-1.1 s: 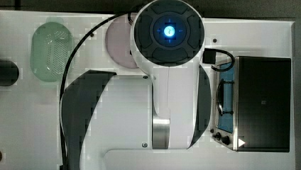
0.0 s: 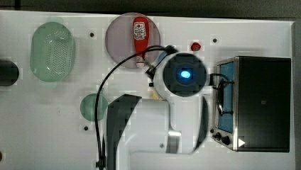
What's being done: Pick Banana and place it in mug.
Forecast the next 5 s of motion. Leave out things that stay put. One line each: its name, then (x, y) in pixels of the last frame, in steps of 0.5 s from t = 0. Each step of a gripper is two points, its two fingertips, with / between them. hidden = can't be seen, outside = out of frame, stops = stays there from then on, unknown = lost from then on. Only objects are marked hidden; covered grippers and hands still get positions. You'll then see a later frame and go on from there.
peeled yellow banana: (159, 98) hidden hidden (159, 98) hidden hidden hidden (100, 99) (98, 103) (96, 108) (96, 107)
gripper: (177, 96)/(156, 78) (173, 100)/(153, 92) (170, 105)/(150, 102) (170, 110)/(153, 108) (157, 102)/(148, 101) (164, 87)/(153, 86) (157, 89)/(144, 87) (110, 91)/(96, 88) (76, 110)/(63, 107) (96, 113)/(87, 109) (98, 110)/(77, 101)

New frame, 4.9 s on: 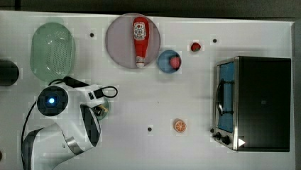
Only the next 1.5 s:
gripper: (97, 110)/(78, 102) (97, 105)/(76, 96) (129, 96)/(105, 76) (202, 105)/(180, 71)

